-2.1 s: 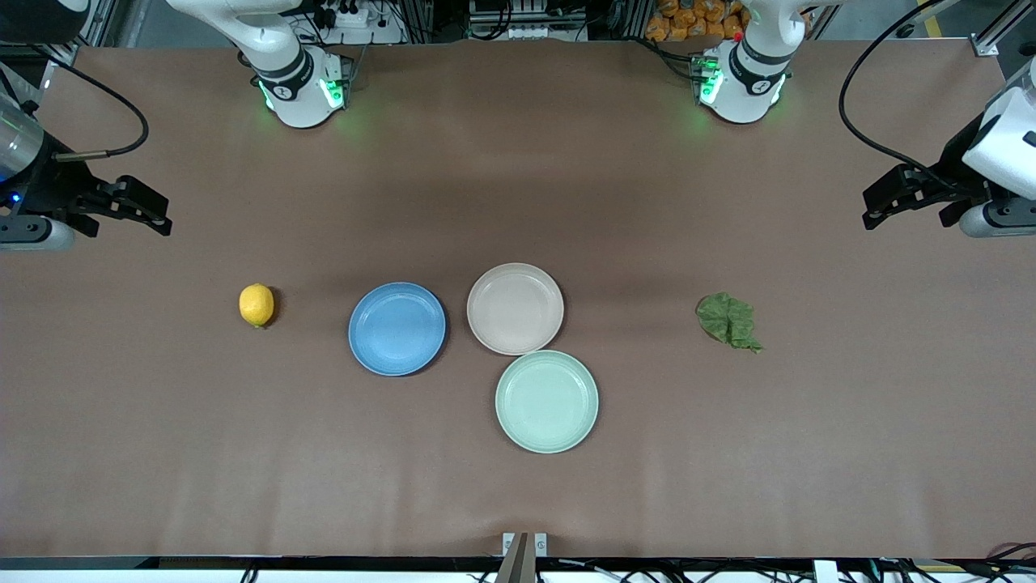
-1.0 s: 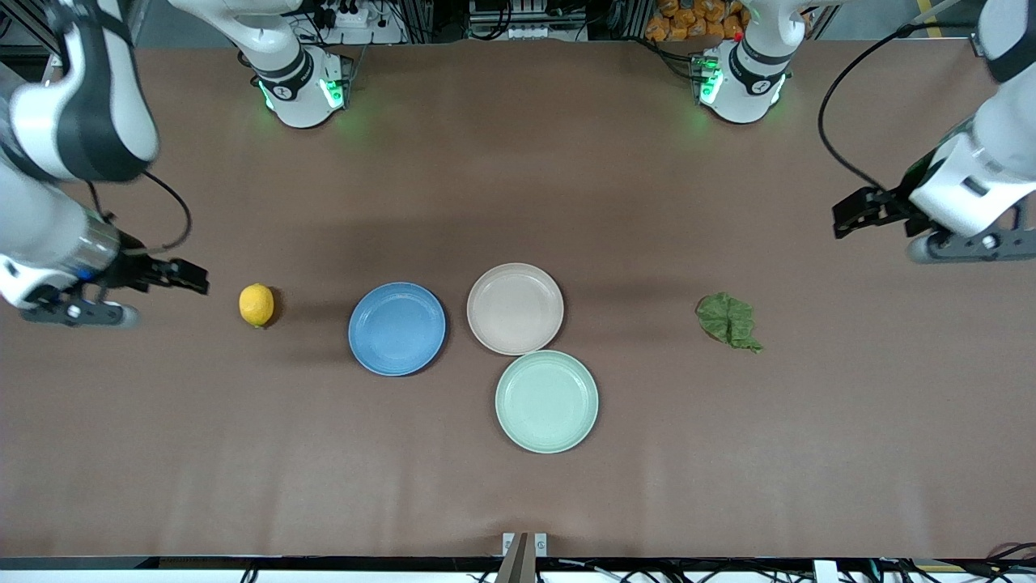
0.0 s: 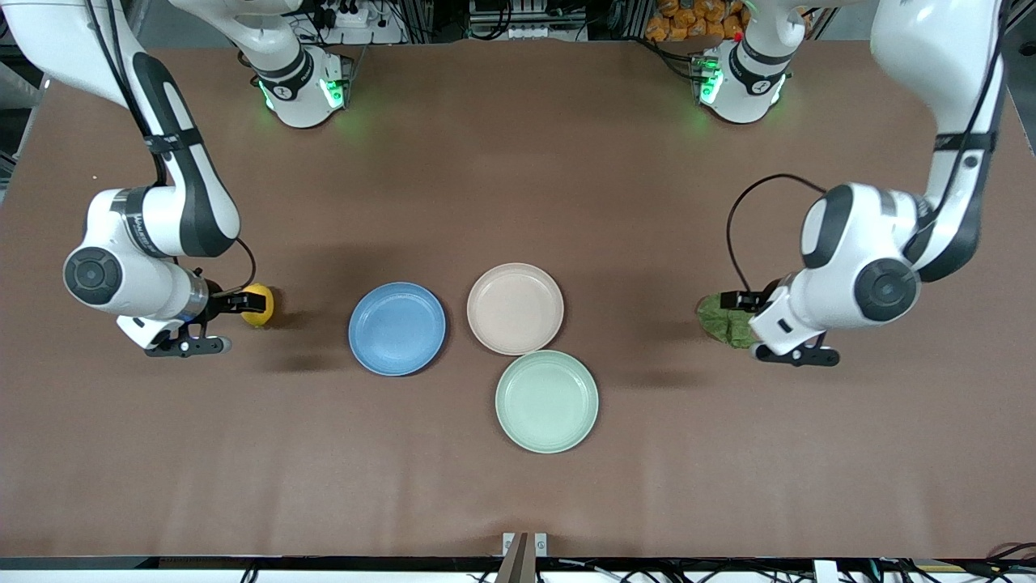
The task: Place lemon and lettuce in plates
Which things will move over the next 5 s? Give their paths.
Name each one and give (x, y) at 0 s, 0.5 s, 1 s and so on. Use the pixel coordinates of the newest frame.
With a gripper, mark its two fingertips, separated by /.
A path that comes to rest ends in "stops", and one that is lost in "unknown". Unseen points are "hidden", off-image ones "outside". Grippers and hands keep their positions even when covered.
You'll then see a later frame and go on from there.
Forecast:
yellow lemon: (256, 304) (256, 304) (256, 305) (255, 305) (255, 306) (254, 306) (273, 309) (332, 318) (389, 325) stops
green lettuce leaf: (728, 321) (728, 321) (729, 321) (733, 326) (737, 332) (731, 334) (691, 326) (628, 313) (567, 297) (529, 290) (521, 297)
robot's left gripper: (730, 305)/(779, 308) (717, 312)/(761, 315) (711, 317)/(752, 320) (715, 320)/(740, 322) (736, 331)/(738, 331) (744, 337)/(745, 337) (696, 323)/(698, 323) (623, 308)/(625, 308) (565, 289)/(567, 289) (531, 280)/(533, 280) (517, 288)/(533, 283)
robot's right gripper: (214, 311)/(259, 308) (222, 312)/(267, 307) (222, 312)/(265, 306) (218, 310)/(261, 302) (226, 308)/(267, 301) (238, 307)/(264, 302) (243, 310)/(270, 305) (324, 313)/(353, 313) (374, 325)/(401, 327) (366, 326)/(405, 330) (325, 339)/(371, 344)

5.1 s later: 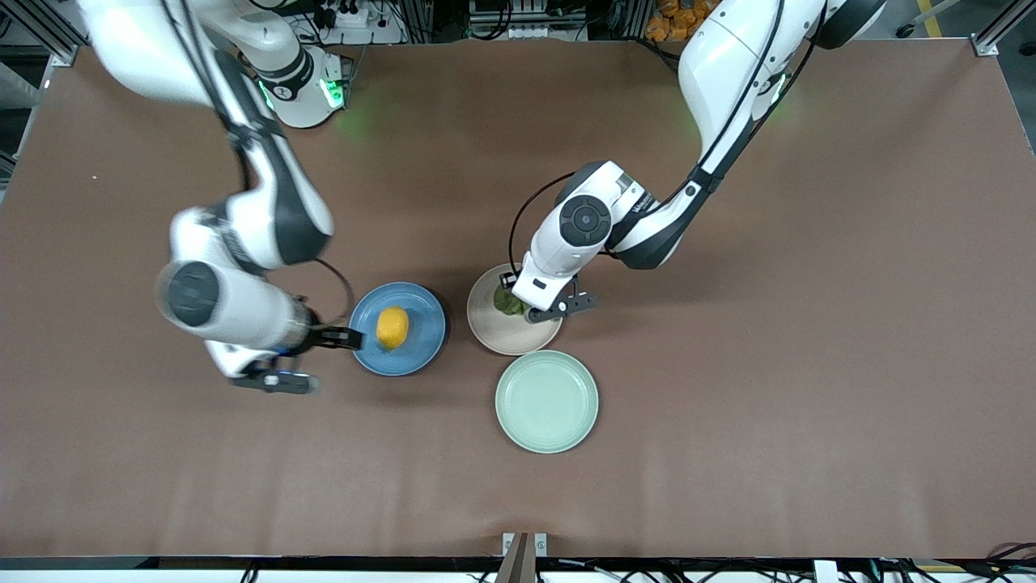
robot's left gripper: (515, 290)/(535, 285) (562, 314)/(608, 301) (652, 322)/(705, 315) (765, 312)/(822, 306) (793, 285)/(853, 278) (811, 264)/(875, 257) (834, 224)/(900, 215) (837, 212)/(906, 204) (843, 202)/(913, 197) (851, 202)/(922, 198) (851, 202)/(922, 198)
robot's right gripper: (308, 339)/(355, 344) (178, 317)/(233, 321) (104, 241)/(170, 240) (74, 225)/(143, 222) stops

